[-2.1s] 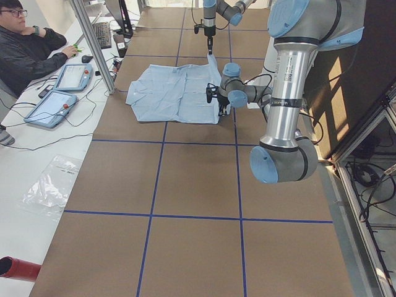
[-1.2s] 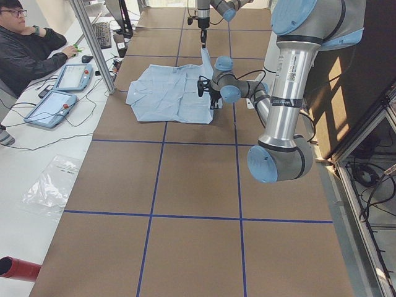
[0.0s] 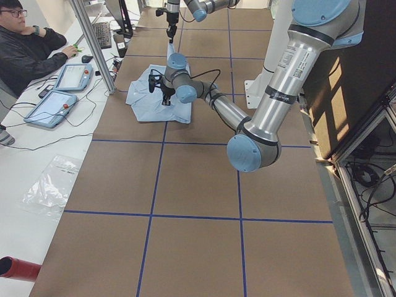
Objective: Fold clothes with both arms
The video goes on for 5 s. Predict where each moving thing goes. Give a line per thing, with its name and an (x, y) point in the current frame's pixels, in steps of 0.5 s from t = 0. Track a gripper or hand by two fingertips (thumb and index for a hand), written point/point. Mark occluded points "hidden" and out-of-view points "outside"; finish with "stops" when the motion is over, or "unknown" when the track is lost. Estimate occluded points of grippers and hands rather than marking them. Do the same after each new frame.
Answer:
hand on the right: (75, 48)/(79, 51) (50, 39)/(56, 43) (26, 32)/(33, 36) (18, 33)/(19, 35) (11, 35)/(8, 35) (13, 35)/(8, 35) stops
hand on the left: (22, 30)/(19, 33) (22, 28)/(19, 30) (21, 26)/(19, 28) (24, 24)/(22, 23) (26, 22)/(24, 19) stops
robot's left gripper: (165, 104)/(165, 104) (154, 108)/(154, 108) (151, 111)/(151, 111) (147, 113)/(147, 113) (145, 115)/(145, 115) (145, 113)/(145, 113) (144, 115)/(144, 109) (143, 118)/(143, 104) (144, 115)/(144, 101) stops
robot's right gripper: (172, 44)/(172, 44) (162, 47)/(162, 47) (156, 50)/(156, 50) (154, 51)/(154, 51) (154, 50)/(154, 50) (153, 51)/(153, 51) (152, 54)/(153, 53) (153, 54)/(158, 50) (171, 61)/(174, 56) (179, 66)/(182, 61) (180, 67)/(182, 63)

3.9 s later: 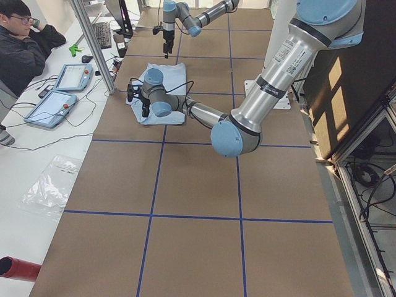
light blue shirt: (159, 94) (159, 94) (159, 94) (162, 92) (167, 89) (172, 85) (188, 79) (207, 73) (214, 72) stops
robot's left gripper: (144, 116)/(144, 101) (144, 114)/(145, 100) (144, 114)/(145, 100) (144, 115)/(145, 101) (144, 115)/(145, 101) (144, 115)/(145, 101) (144, 116)/(145, 101) (145, 117)/(145, 103) (146, 117)/(146, 103) (160, 105)/(159, 90) (189, 95)/(185, 82)
robot's right gripper: (166, 58)/(170, 54) (178, 65)/(181, 60) (180, 67)/(183, 63) (181, 66)/(181, 65) (181, 64)/(181, 64) (191, 56)/(191, 56) (213, 51)/(213, 51) (244, 49)/(244, 49) (256, 53)/(254, 51) (232, 48)/(230, 46) (214, 39)/(213, 38)

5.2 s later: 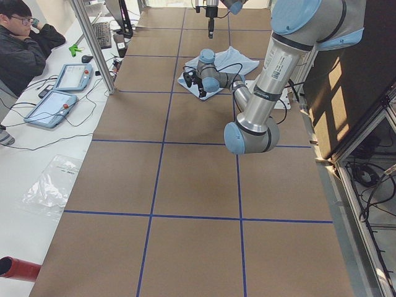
light blue shirt: (217, 72) (217, 72) (217, 72) (217, 72) (217, 72) (216, 72) (207, 77) (199, 81) (194, 82) (188, 83) (185, 84)
robot's left gripper: (199, 97)/(194, 85) (209, 102)/(204, 91) (208, 99)/(204, 90) (208, 100)/(203, 91) (207, 99)/(204, 93) (204, 96)/(204, 96) (187, 96)/(187, 96) (158, 95)/(158, 95) (147, 91)/(147, 91) (144, 91)/(144, 91) (142, 92)/(142, 91)

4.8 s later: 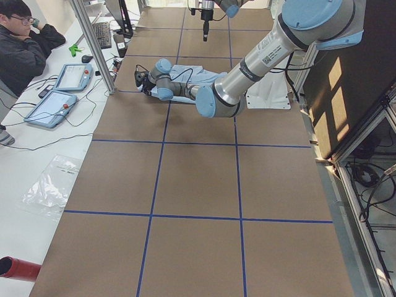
robot's left gripper: (143, 91)/(143, 91) (143, 94)/(142, 89) (141, 99)/(140, 86) (147, 107)/(147, 94) (148, 113)/(148, 99) stops
robot's right gripper: (205, 42)/(205, 41) (205, 42)/(205, 41) (204, 45)/(204, 43) (206, 62)/(205, 57) (211, 77)/(207, 69) (216, 82)/(211, 73) (215, 82)/(210, 73) (211, 78)/(207, 69) (212, 67)/(207, 58) (208, 62)/(204, 54) (197, 68)/(192, 59)

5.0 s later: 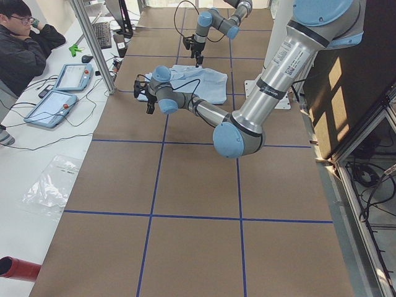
hand on the left: (27, 23)/(25, 19) (27, 23)/(25, 19) (27, 23)/(25, 19) (27, 23)/(25, 19) (27, 23)/(25, 19) (27, 23)/(25, 19) (27, 23)/(25, 19) (26, 23)/(24, 19) (25, 23)/(24, 20) (25, 25)/(22, 23) (24, 27)/(21, 27)
robot's left gripper: (148, 112)/(149, 98) (148, 113)/(149, 99) (148, 112)/(149, 98) (148, 112)/(149, 99) (148, 112)/(149, 98) (148, 111)/(149, 97) (148, 111)/(149, 97) (148, 109)/(149, 95) (147, 105)/(148, 91) (148, 101)/(150, 87) (157, 103)/(158, 89)
robot's right gripper: (197, 68)/(193, 59) (187, 72)/(183, 63) (181, 76)/(176, 67) (179, 79)/(175, 69) (179, 79)/(175, 70) (180, 79)/(176, 70) (180, 79)/(176, 70) (179, 75)/(174, 65) (174, 64)/(169, 55) (170, 62)/(165, 54) (174, 60)/(170, 53)

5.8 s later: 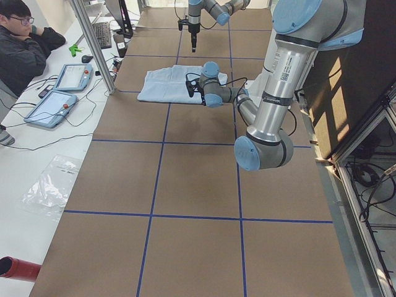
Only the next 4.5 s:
robot's left gripper: (203, 104)/(199, 90) (217, 102)/(212, 90) (222, 104)/(217, 93) (223, 104)/(218, 95) (222, 103)/(219, 96) (222, 103)/(219, 97) (221, 100)/(221, 100) (221, 100)/(221, 100) (221, 97)/(221, 97) (221, 96)/(221, 95)
robot's right gripper: (194, 52)/(194, 46) (202, 51)/(202, 45) (204, 51)/(203, 45) (204, 52)/(203, 45) (204, 52)/(204, 46) (204, 52)/(204, 45) (204, 51)/(204, 45) (208, 56)/(209, 49) (217, 69)/(221, 63) (222, 77)/(226, 69)

